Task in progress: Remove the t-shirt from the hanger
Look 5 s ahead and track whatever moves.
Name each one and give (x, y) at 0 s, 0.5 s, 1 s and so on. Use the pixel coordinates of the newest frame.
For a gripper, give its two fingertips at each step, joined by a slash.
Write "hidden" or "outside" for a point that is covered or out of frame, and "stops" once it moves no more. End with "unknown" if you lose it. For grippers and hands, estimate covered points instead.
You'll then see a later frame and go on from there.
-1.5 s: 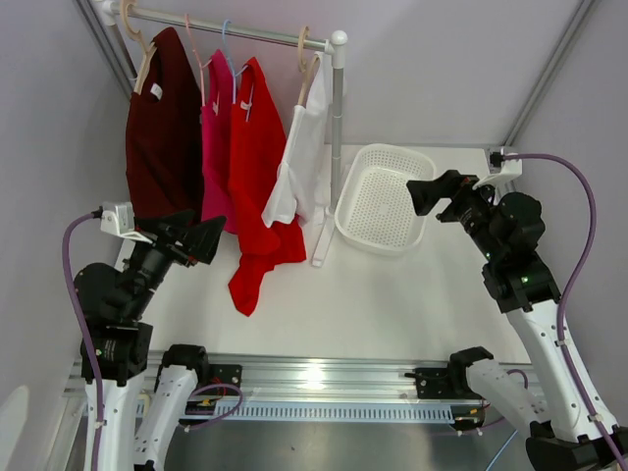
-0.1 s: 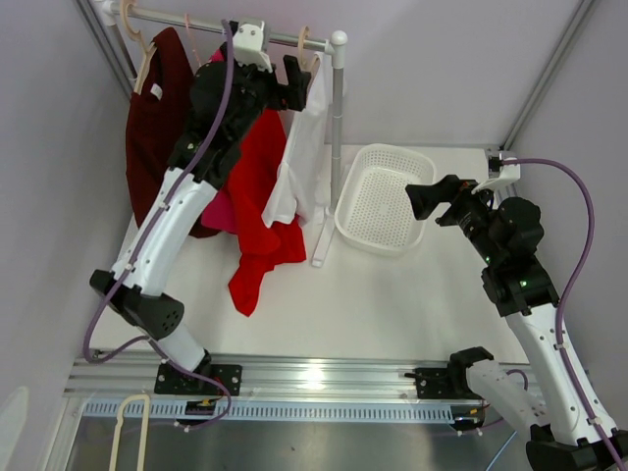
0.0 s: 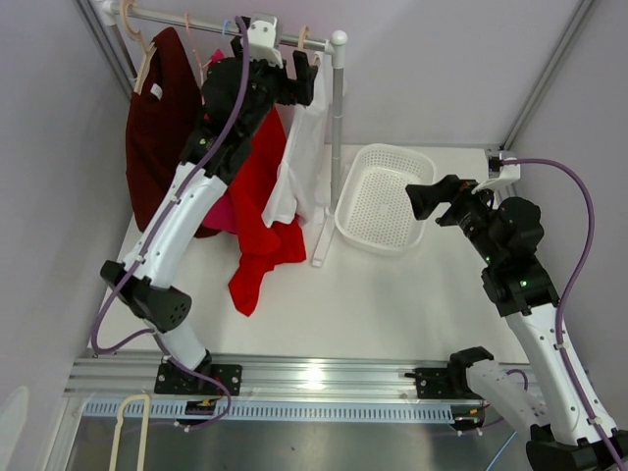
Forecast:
white t-shirt: (300, 157) (299, 152) (299, 147) (286, 152) (291, 182) (296, 193) (302, 195) (311, 215) (312, 232) (318, 228) (337, 184)
beige hanger: (304, 90) (305, 88) (305, 85) (285, 86) hidden hidden hidden (294, 127) (273, 148) (240, 204) (227, 240)
robot's left gripper: (279, 59)/(316, 68) (306, 59)/(307, 59) (309, 55)/(309, 55) (286, 56)/(286, 56) (264, 90)/(264, 90) (256, 98)/(256, 98) (263, 97)/(263, 97) (266, 85)/(266, 85) (260, 81)/(260, 81) (258, 122)/(258, 122) (244, 169)/(244, 169)
robot's right gripper: (409, 185)/(441, 185) (409, 186)/(441, 186) (408, 187)/(440, 186) (405, 188)/(437, 187) (348, 213)/(375, 200) (305, 242)/(326, 212) (309, 229)/(309, 228) (330, 277)/(330, 277) (322, 295)/(322, 295) (331, 225)/(331, 225) (357, 133)/(357, 133)

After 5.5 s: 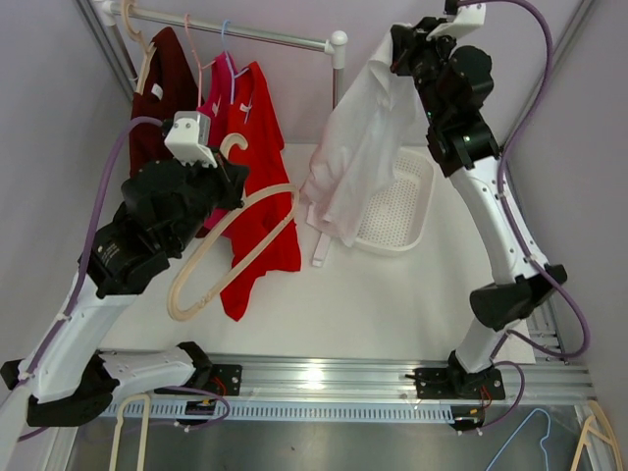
white t-shirt: (361, 149) (367, 139) (370, 183) (366, 201) (363, 205) (360, 208) (360, 207) (359, 204) (375, 197) (383, 203) (386, 206)
beige hanger: (234, 238) (238, 231) (240, 230) (239, 216) (244, 185) (252, 153) (260, 139) (269, 129) (280, 118) (287, 113) (292, 110)
robot's left gripper: (246, 167)/(246, 167) (238, 160)/(238, 160) (240, 160)/(240, 160) (236, 149)/(236, 149) (262, 121)/(262, 121) (256, 84)/(256, 84) (267, 67)/(267, 67) (275, 59)/(275, 59) (290, 55)/(290, 55) (300, 57)/(300, 57) (272, 51)/(311, 59)
robot's right gripper: (396, 26)/(396, 26) outside (408, 82)/(409, 82) (364, 133)/(400, 136) (350, 183)/(378, 181) (338, 205)/(363, 203) (343, 214)/(350, 213) (347, 212)/(347, 212) (409, 168)/(409, 168) (401, 173)/(430, 183) (393, 169)/(424, 178)

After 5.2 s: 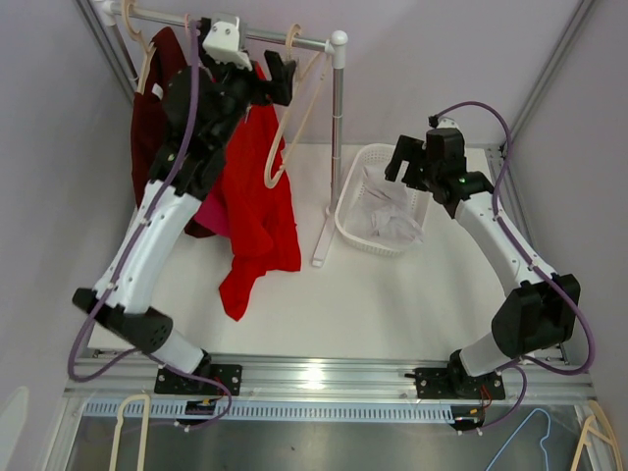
red t-shirt: (257, 191) (257, 191) (257, 191) (257, 191) (256, 191) (251, 182) (253, 194) (258, 221) (259, 228) (263, 241) (269, 261)
pink t-shirt: (218, 147) (218, 147) (218, 147) (218, 147) (217, 148) (213, 149) (220, 153) (232, 159) (234, 160) (232, 161) (225, 163)
robot's left gripper: (250, 52)/(293, 62) (209, 50)/(242, 53) (225, 59)/(244, 60) (229, 54)/(244, 55) (241, 73)/(241, 73) (237, 61)/(237, 61) (215, 81)/(215, 81) (203, 108)/(203, 108) (207, 116)/(207, 116) (218, 121)/(218, 121) (239, 125)/(239, 125)
robot's right gripper: (388, 170)/(419, 178) (381, 168)/(413, 176) (388, 163)/(421, 169) (391, 160)/(424, 166) (389, 161)/(422, 167) (385, 163)/(417, 169) (360, 176)/(393, 175) (287, 273)/(308, 239) (257, 278)/(275, 250) (271, 268)/(271, 268) (289, 316)/(289, 316)

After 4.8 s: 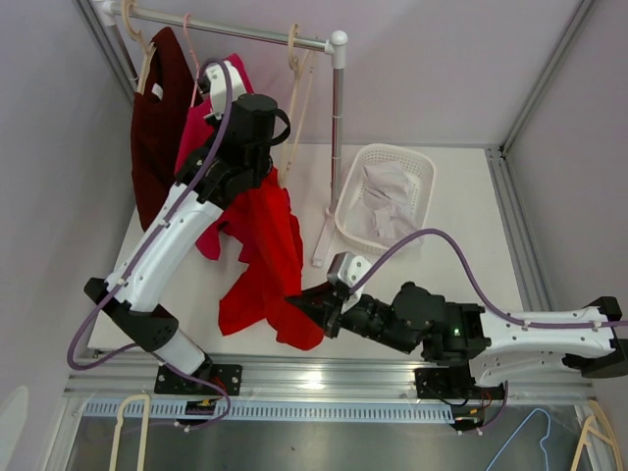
beige hanger: (297, 108) (292, 111) (295, 110) (294, 106) (293, 104) (287, 105) (294, 106) (312, 108) (327, 105) (325, 108) (324, 110)
red t-shirt: (268, 257) (270, 267) (277, 260) (279, 263) (285, 268) (294, 272) (320, 251) (366, 197) (399, 159) (390, 177) (382, 195)
blue wire hanger: hidden (253, 152) (242, 183) (189, 226) (180, 224) (195, 196) (204, 175) (202, 165) (204, 152) (226, 136) (247, 121)
pink t-shirt: (226, 162) (224, 165) (231, 165) (231, 165) (231, 166) (233, 169) stops
robot's left gripper: (235, 125)/(235, 125) (242, 116)/(242, 116) (244, 138)/(244, 138) (188, 186)/(188, 186) (194, 179)/(194, 179) (201, 149)/(201, 149) (201, 125)/(201, 125) (190, 115)/(190, 115) (196, 105)/(196, 105) (242, 92)/(242, 92) (249, 71)/(249, 71)
robot's right gripper: (284, 295)/(284, 295) (287, 334)/(287, 334) (294, 285)/(294, 285) (277, 273)/(282, 269) (274, 299)/(301, 282) (288, 297)/(290, 296) (360, 222)/(362, 222) (410, 117)/(412, 117) (435, 82)/(437, 82) (389, 223)/(391, 224) (387, 215)/(390, 216)

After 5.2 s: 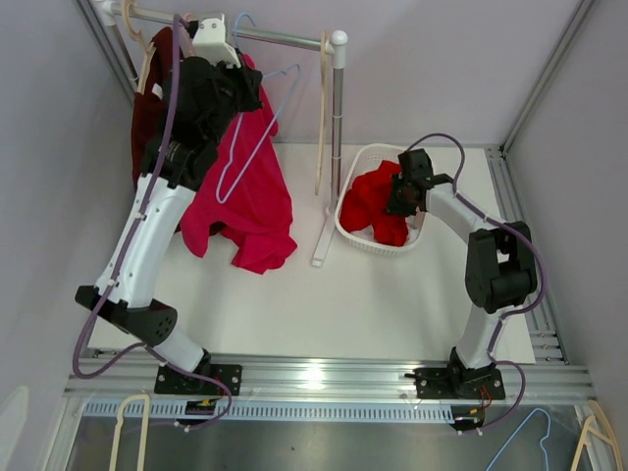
blue wire hanger: (254, 116) (264, 116) (271, 116) (278, 116) (283, 114) (287, 113) (292, 114) (289, 116) (293, 114) stops
robot's left gripper: (259, 74)/(259, 74) (277, 74)/(277, 74) (283, 72)/(283, 72) (295, 81)/(295, 81) (295, 88)/(309, 90) (201, 71)/(240, 73) (196, 73)/(229, 69) (186, 72)/(218, 66) (201, 71)/(213, 69) (210, 67)/(210, 67) (210, 65)/(210, 65)
robot's right gripper: (387, 212)/(390, 213) (372, 213)/(400, 219) (385, 169)/(417, 176) (387, 167)/(421, 174) (386, 168)/(420, 175) (380, 174)/(413, 180) (381, 173)/(414, 179) (379, 173)/(413, 179) stops

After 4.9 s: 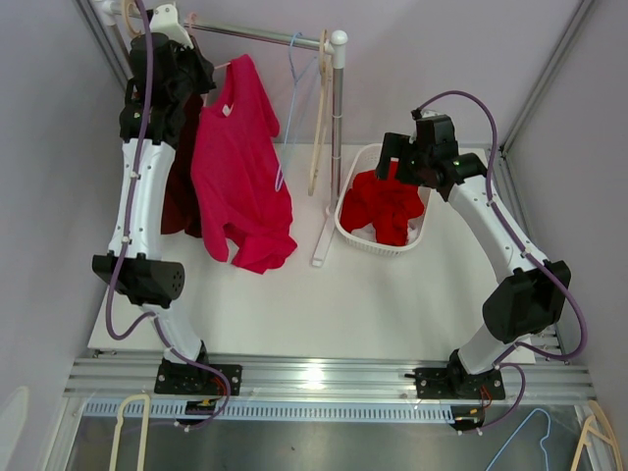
beige hanger: (320, 112) (321, 114) (325, 114) (322, 114) (323, 114) (322, 114) (321, 114) (321, 114) (323, 110) (319, 102) (301, 110)
pink t-shirt: (239, 171) (226, 160) (241, 207) (248, 231) (249, 234) (251, 233) (260, 253) (263, 263) (262, 259) stops
pink wire hanger: (211, 90) (186, 71) (194, 131) hidden hidden hidden (224, 162) (215, 179) (191, 208) (158, 226) (159, 226)
maroon t-shirt: (174, 143) (171, 141) (187, 153) stops
robot's left gripper: (211, 66)/(211, 66) (184, 48)/(184, 48) (187, 115)/(187, 115) (185, 137)/(185, 137) (190, 142)/(190, 142) (196, 140)/(196, 140) (208, 140)/(208, 140) (216, 141)/(216, 141) (178, 168)/(178, 168) (155, 176)/(155, 176) (154, 174)/(154, 174)
robot's right gripper: (376, 173)/(409, 178) (369, 185)/(403, 187) (323, 259)/(351, 235) (273, 286)/(297, 255) (236, 263)/(256, 238) (244, 256)/(244, 256) (264, 295)/(264, 295) (270, 328)/(270, 328) (273, 246)/(273, 246) (246, 272)/(273, 256) (270, 273)/(271, 273)

